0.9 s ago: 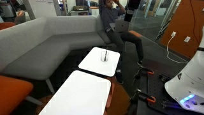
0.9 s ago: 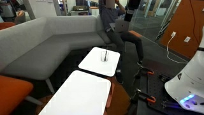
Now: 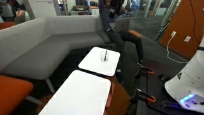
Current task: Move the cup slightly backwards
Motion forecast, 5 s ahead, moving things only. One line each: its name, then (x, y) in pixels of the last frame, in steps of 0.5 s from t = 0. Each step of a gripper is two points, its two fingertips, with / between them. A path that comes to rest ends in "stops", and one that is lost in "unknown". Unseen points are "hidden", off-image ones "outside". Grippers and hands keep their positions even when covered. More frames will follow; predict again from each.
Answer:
clear cup: (105, 57) (105, 57) (105, 57) (105, 57) (105, 57) (105, 57) (106, 57) (101, 55) (97, 55) (94, 56) (91, 58)
black pen: (106, 55) (106, 55) (106, 55) (106, 55) (106, 55) (106, 55) (106, 55) (102, 54) (98, 53) (95, 55) (92, 57)
gripper: (116, 13)/(111, 17) (111, 27)/(104, 30) (110, 39)/(103, 42) (106, 47)/(100, 50) (105, 53)/(100, 56) (105, 55)/(101, 57) (103, 57)/(103, 58) (103, 56)/(102, 57) (95, 55)/(95, 55) (92, 58)/(91, 58) (89, 58)/(89, 59)

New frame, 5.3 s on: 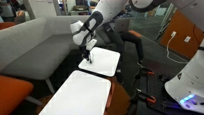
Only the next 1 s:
gripper: (88, 60)/(88, 60) (88, 60)/(87, 61) (89, 56)/(86, 60)

